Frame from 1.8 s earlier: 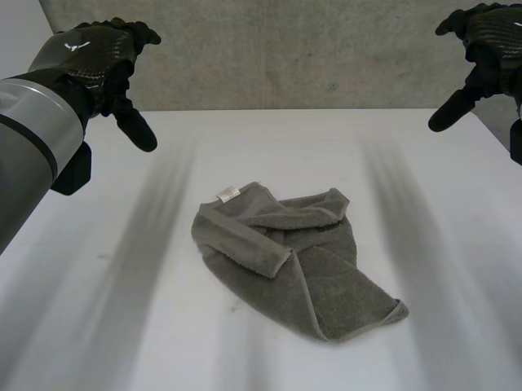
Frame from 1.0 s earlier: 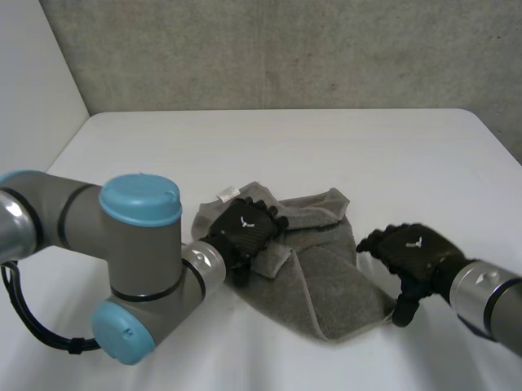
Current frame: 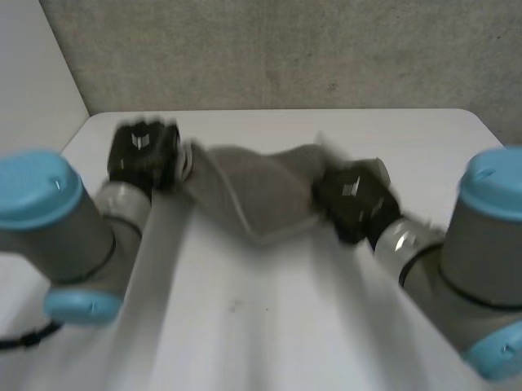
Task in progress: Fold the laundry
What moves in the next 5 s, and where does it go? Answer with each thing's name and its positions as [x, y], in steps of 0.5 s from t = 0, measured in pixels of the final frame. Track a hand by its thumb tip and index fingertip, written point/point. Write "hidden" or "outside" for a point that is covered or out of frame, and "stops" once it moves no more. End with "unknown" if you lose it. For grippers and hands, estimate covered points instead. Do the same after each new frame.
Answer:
gray towel: [269, 189] [255, 230] [255, 230] [255, 230] [253, 227] [252, 226] [254, 222] [261, 204] [268, 119] [274, 66] [279, 172]
left robot hand: [169, 184]/[176, 155] [153, 244]/[173, 181] [162, 289]/[191, 229] [166, 307]/[193, 244] [180, 309]/[206, 249] [204, 298]/[228, 246] [211, 275]/[227, 236] [166, 233]/[176, 200] outside outside [152, 247]/[166, 214]
right robot hand: [340, 232]/[316, 196] [348, 280]/[314, 224] [296, 270]/[282, 240] [290, 279]/[283, 256] [317, 269]/[308, 248] [334, 263]/[324, 245] [342, 256]/[330, 237] [372, 219]/[353, 198] outside outside [390, 268]/[369, 234]

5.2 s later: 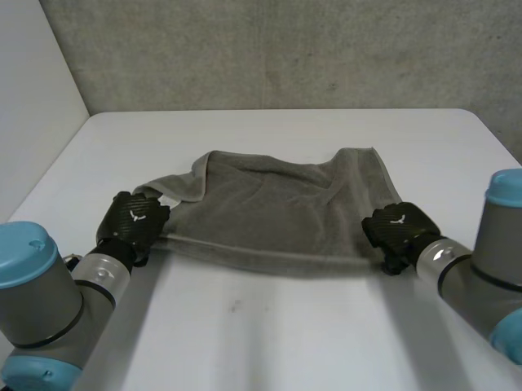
gray towel: [281, 214] [283, 215] [284, 213] [285, 211] [283, 210] [273, 218] [269, 49] [269, 174] [284, 245] [269, 224] [271, 226]
left robot hand: [152, 247]/[166, 214] [150, 247]/[165, 214] [144, 244]/[158, 212] [134, 239]/[148, 208] [122, 220]/[136, 189] [98, 143]/[117, 110] outside [133, 181]/[137, 152] [116, 266]/[139, 238] [149, 176]/[156, 161] [139, 198]/[162, 145]
right robot hand: [390, 268]/[369, 234] [403, 285]/[383, 248] [417, 278]/[399, 243] [432, 255]/[416, 225] [451, 223]/[435, 197] [487, 155]/[462, 125] outside [416, 187]/[396, 158] [479, 253]/[445, 223] [396, 188]/[386, 165] [405, 169]/[391, 127]

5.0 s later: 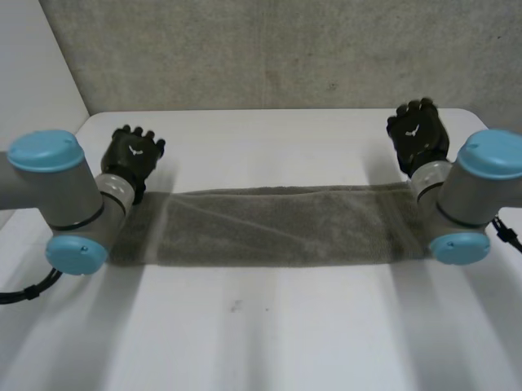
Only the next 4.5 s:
gray towel: [271, 226] [271, 226] [273, 226] [279, 231] [287, 236] stops
left robot hand: [139, 198]/[162, 145] [144, 205]/[157, 129] [146, 212]/[157, 132] [146, 215]/[158, 135] [147, 217]/[159, 136] [187, 232]/[208, 153] [254, 257]/[287, 180] [234, 252]/[263, 173] [215, 246]/[239, 167] [196, 240]/[215, 160]
right robot hand: [405, 169]/[391, 127] [431, 247]/[412, 203] [443, 251]/[431, 223] [364, 258]/[350, 235] [263, 270]/[245, 249] [281, 281]/[260, 244] [378, 291]/[355, 227] [374, 271]/[352, 218] [371, 251]/[349, 209] [367, 231]/[347, 200]

